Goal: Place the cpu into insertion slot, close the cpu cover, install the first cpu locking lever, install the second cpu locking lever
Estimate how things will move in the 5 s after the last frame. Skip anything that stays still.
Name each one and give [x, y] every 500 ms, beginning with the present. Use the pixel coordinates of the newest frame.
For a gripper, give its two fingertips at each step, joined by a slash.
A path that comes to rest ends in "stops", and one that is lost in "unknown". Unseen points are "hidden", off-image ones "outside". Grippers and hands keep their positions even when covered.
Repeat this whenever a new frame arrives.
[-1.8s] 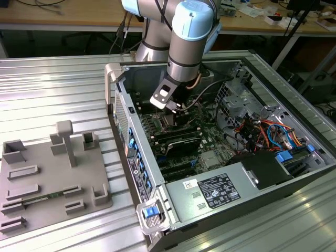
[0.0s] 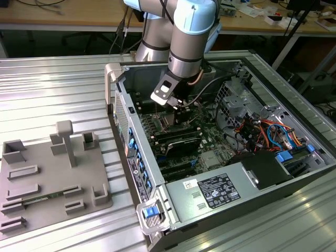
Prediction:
gripper: [178, 122]/[171, 110] [177, 120]/[173, 113] [175, 116]/[175, 116] stops

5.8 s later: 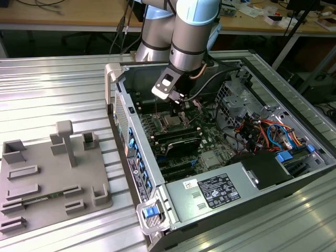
gripper: [175, 113]/[175, 113] [176, 110]/[176, 110] [177, 108]/[177, 108] [177, 108]/[177, 108] [181, 105]/[181, 105] [184, 105]/[184, 104] [192, 103]/[192, 103] [198, 100]/[198, 99] [204, 98]/[203, 98] [207, 98]/[206, 98] [206, 100]/[206, 100]

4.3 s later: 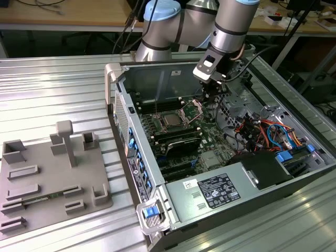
gripper: [206, 98]/[206, 98] [206, 99]/[206, 99] [205, 102]/[205, 102] [204, 103]/[204, 103] [203, 103]/[203, 103] [202, 103]/[202, 103] [202, 103]/[202, 103] [201, 103]/[201, 103] [200, 103]/[200, 103] stops

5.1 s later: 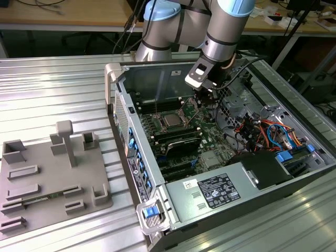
metal CPU socket cover: [189, 110] [189, 110] [188, 110] [187, 110] [187, 110] [187, 110] [186, 109] [185, 109] [178, 112] [174, 116] [172, 120]
gripper: [198, 104]/[198, 104] [197, 104]/[197, 104] [196, 104]/[196, 104] [195, 104]/[195, 104] [195, 104]/[195, 104] [195, 105]/[194, 104] [193, 105]/[193, 105] [191, 105]/[191, 105] [190, 105]/[190, 105] stops

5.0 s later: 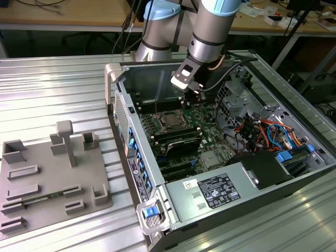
gripper: [188, 106]/[188, 106] [186, 106]/[185, 106] [182, 107]/[182, 107] [180, 108]/[180, 107] [177, 108]/[177, 108] [174, 109]/[174, 109] [174, 109]/[174, 109] [172, 110]/[172, 110] [170, 112]/[169, 112] [169, 114]/[169, 114] [168, 115]/[168, 115]

